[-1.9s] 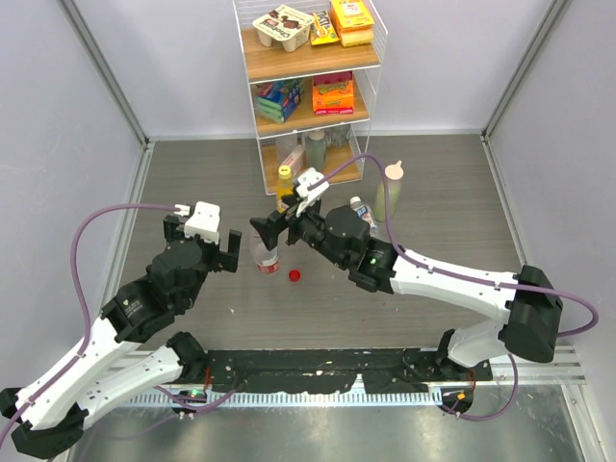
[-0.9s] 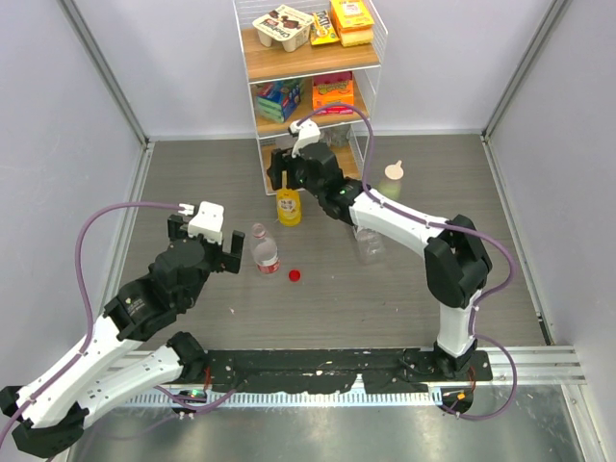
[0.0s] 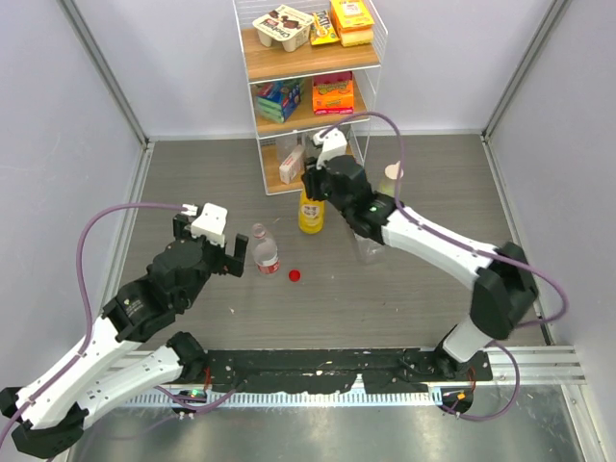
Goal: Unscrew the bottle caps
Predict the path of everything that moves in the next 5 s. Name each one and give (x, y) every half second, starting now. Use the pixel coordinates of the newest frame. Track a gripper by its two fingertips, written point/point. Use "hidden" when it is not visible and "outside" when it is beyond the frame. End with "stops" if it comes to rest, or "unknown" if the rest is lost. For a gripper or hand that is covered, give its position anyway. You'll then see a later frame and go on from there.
yellow juice bottle: (312, 206) (337, 211) (333, 240) (325, 256) (324, 257) (324, 258) (315, 260) (290, 263) (282, 267) (283, 271) (284, 272)
yellow bottle cap: hidden (356, 179) (354, 203) (346, 214) (346, 214) (347, 213) (340, 216) (320, 221) (313, 227) (316, 232) (318, 235)
robot's left gripper: (207, 228)/(246, 242) (251, 230)/(282, 254) (293, 237)/(313, 268) (313, 243)/(326, 276) (315, 255)/(326, 285) (318, 260)/(326, 281) (312, 263)/(320, 284) (277, 269)/(292, 287) (264, 273)/(282, 289) (266, 276)/(284, 292) (268, 277)/(285, 293)
robot's right gripper: (305, 177)/(316, 173) (344, 180)/(357, 175) (343, 206)/(353, 201) (334, 219)/(342, 213) (334, 219)/(341, 212) (334, 218)/(342, 211) (329, 221)/(346, 207) (318, 225)/(340, 208) (309, 227)/(330, 218) (312, 224)/(326, 222) (312, 229)/(321, 228)

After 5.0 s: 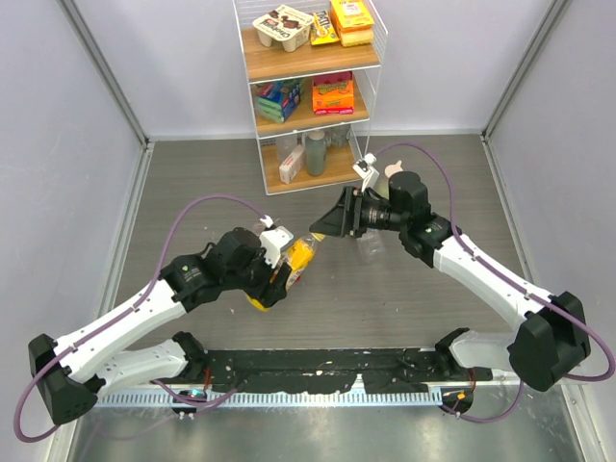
yellow juice bottle: (284, 272) (284, 273) (286, 275) (298, 284) (311, 293) (314, 303) (309, 295) (296, 285) (283, 276) stops
yellow bottle cap: (318, 235) (319, 236) (320, 238) (330, 241) (341, 243) (353, 256) (345, 253) (330, 246) (320, 241) stops
robot's left gripper: (268, 277)/(285, 293) (268, 278)/(285, 294) (271, 280)/(287, 297) (283, 285)/(296, 303) (305, 300)/(310, 318) (313, 311)/(309, 329) (302, 300)/(305, 321) (281, 290)/(293, 309) (266, 282)/(283, 299) (262, 281)/(280, 297) (261, 281)/(280, 297)
robot's right gripper: (311, 229)/(322, 228) (314, 232)/(319, 233) (316, 235)/(319, 233) (325, 238)/(326, 233) (340, 246)/(338, 236) (351, 259)/(348, 245) (343, 254)/(343, 226) (331, 238)/(339, 215) (318, 227)/(336, 221) (310, 228)/(327, 228) (308, 232)/(319, 234)

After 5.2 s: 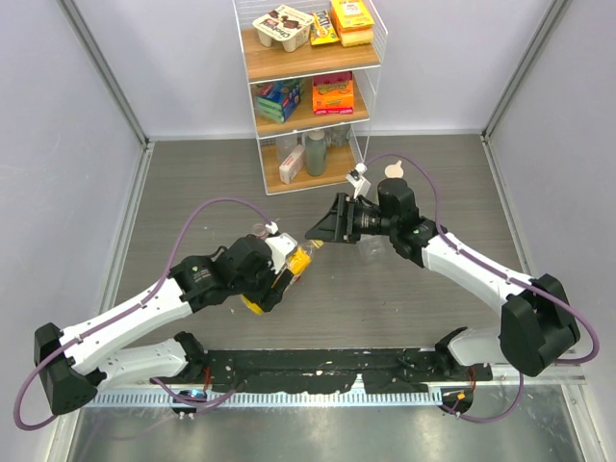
yellow juice bottle: (279, 276) (279, 277) (285, 279) (295, 283) (311, 297) (318, 299) (312, 289) (300, 281) (289, 276) stops
yellow bottle cap: (317, 242) (317, 243) (322, 242) (331, 243) (350, 254) (357, 257) (348, 252) (336, 248) (326, 241) (326, 245) (327, 246)
robot's left gripper: (262, 281)/(280, 297) (262, 282)/(280, 299) (267, 280)/(285, 297) (286, 285)/(299, 304) (307, 301)/(309, 323) (316, 309)/(313, 331) (302, 289)/(308, 312) (282, 282)/(295, 303) (270, 280)/(287, 297) stops
robot's right gripper: (307, 236)/(317, 238) (309, 239)/(313, 240) (313, 237)/(317, 236) (325, 237)/(326, 231) (346, 255)/(343, 242) (353, 261)/(349, 247) (336, 246)/(339, 217) (326, 229)/(339, 211) (320, 226)/(340, 222) (316, 238)/(329, 240) (318, 241)/(323, 242)

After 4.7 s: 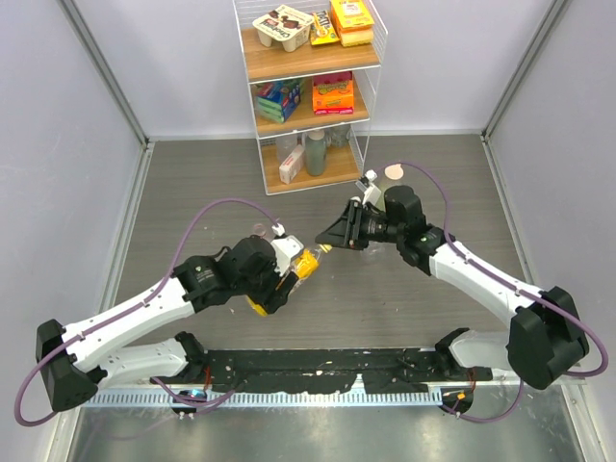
yellow juice bottle: (286, 279) (288, 279) (295, 282) (307, 297) (314, 314) (315, 310) (312, 296) (301, 288) (291, 280) stops
yellow bottle cap: (326, 246) (328, 246) (332, 244) (343, 257) (356, 270) (355, 268) (349, 259) (339, 252) (329, 247) stops
robot's left gripper: (268, 282)/(285, 300) (271, 282)/(287, 299) (282, 285)/(297, 304) (299, 303)/(306, 323) (308, 321)/(306, 341) (308, 315)/(307, 337) (299, 301)/(306, 322) (280, 286)/(294, 304) (274, 286)/(290, 304) stops
robot's right gripper: (318, 241)/(323, 242) (320, 240)/(325, 241) (324, 237)/(327, 234) (337, 252)/(336, 243) (352, 271)/(348, 258) (351, 267)/(345, 243) (341, 239)/(348, 216) (335, 223)/(354, 218) (325, 236)/(343, 239) (323, 241)/(332, 245) (323, 242)/(329, 244)

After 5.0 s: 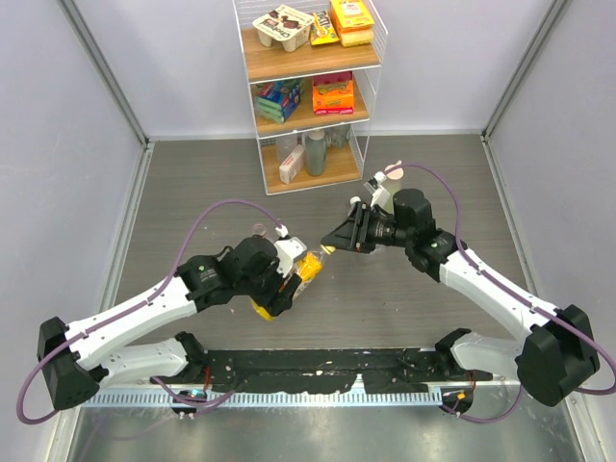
yellow juice bottle: (291, 282) (293, 284) (301, 295) (310, 308) (311, 318) (312, 320) (314, 316) (310, 304) (303, 283) (303, 277) (305, 277)
yellow bottle cap: (328, 248) (328, 247) (335, 253) (343, 261) (352, 273) (355, 276) (358, 315) (395, 315) (412, 309) stops
robot's left gripper: (274, 287)/(290, 304) (278, 288)/(293, 306) (295, 301)/(304, 320) (306, 317)/(308, 337) (309, 328)/(304, 348) (310, 330)/(303, 350) (310, 324)/(305, 345) (300, 310)/(304, 331) (288, 288)/(298, 309) (295, 279)/(306, 300) (298, 284)/(309, 304)
robot's right gripper: (323, 242)/(329, 244) (324, 240)/(328, 238) (330, 247)/(331, 240) (343, 260)/(340, 249) (353, 271)/(348, 258) (357, 276)/(352, 261) (352, 269)/(347, 234) (345, 253)/(346, 221) (342, 243)/(346, 216) (329, 248)/(327, 228) (316, 242)/(315, 235)

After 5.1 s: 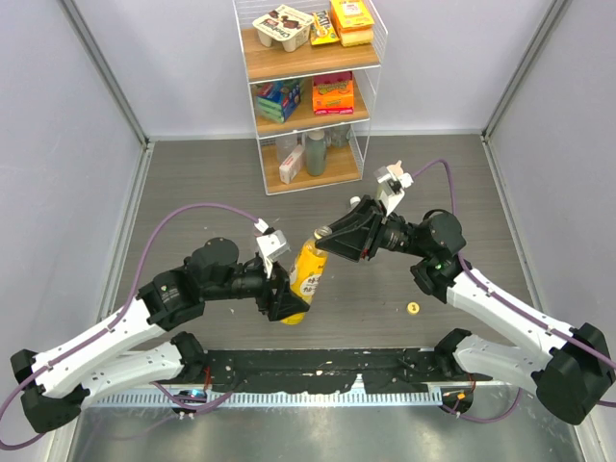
yellow juice bottle: (304, 277) (303, 279) (307, 288) (320, 276) (317, 252) (308, 231) (301, 220) (296, 225) stops
robot's left gripper: (298, 284)/(308, 304) (295, 284)/(305, 304) (288, 274)/(304, 306) (280, 274)/(296, 307) (267, 270)/(288, 301) (257, 268)/(279, 299) (259, 268)/(282, 299) stops
robot's right gripper: (316, 242)/(315, 235) (318, 243)/(317, 234) (315, 251)/(316, 243) (323, 242)/(328, 234) (318, 221)/(326, 215) (301, 202)/(311, 196) (297, 193)/(308, 188) (289, 199)/(300, 194) (287, 214)/(307, 203) (286, 211)/(315, 199) (301, 168)/(335, 171)

